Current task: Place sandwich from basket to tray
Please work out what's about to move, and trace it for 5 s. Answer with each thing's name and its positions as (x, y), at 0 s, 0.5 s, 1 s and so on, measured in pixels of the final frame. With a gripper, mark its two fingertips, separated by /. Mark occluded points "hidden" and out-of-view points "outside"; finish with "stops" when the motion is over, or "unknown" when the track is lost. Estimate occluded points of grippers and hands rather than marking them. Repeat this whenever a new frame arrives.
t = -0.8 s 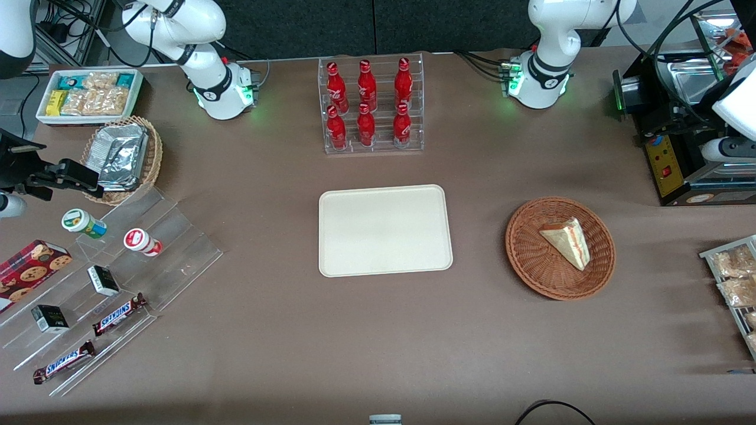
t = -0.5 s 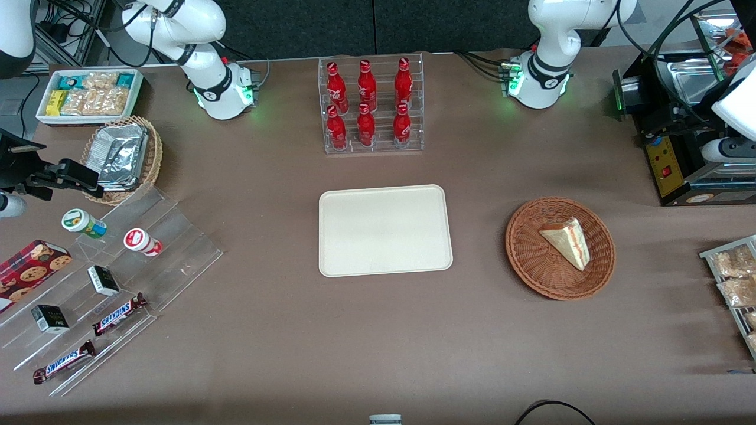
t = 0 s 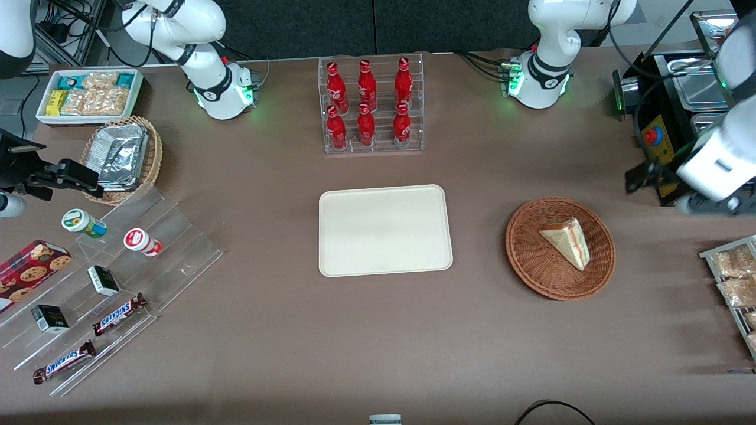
triangular sandwich: (568, 242) (568, 242) (568, 242) (568, 242) (558, 240) (525, 233) (491, 226) (444, 226) (391, 232) (382, 233) (382, 233)
gripper: (629, 189)/(676, 189) (590, 234)/(627, 226) (564, 234)/(593, 221) (559, 234)/(585, 219) (562, 235)/(572, 229) (564, 224)/(569, 222) (512, 199)/(518, 198) (420, 214)/(426, 214) (384, 216)/(389, 216) (381, 218)/(386, 218) (375, 215)/(396, 216)

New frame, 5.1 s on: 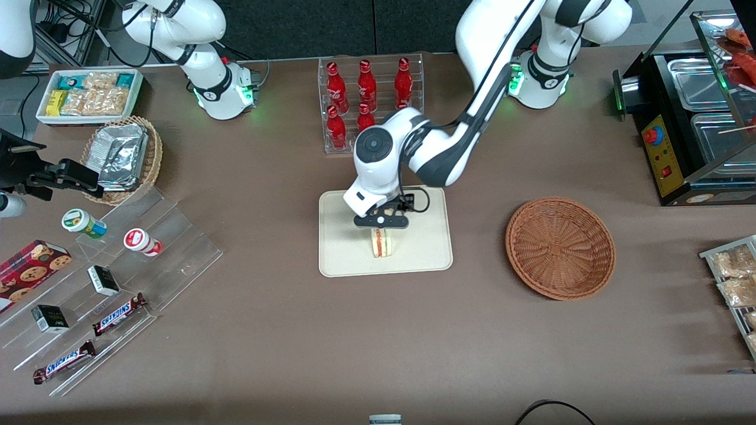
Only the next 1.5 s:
gripper: (375, 213)/(401, 214) (419, 208)/(458, 201) (524, 199)/(569, 192) (613, 180)/(662, 180)

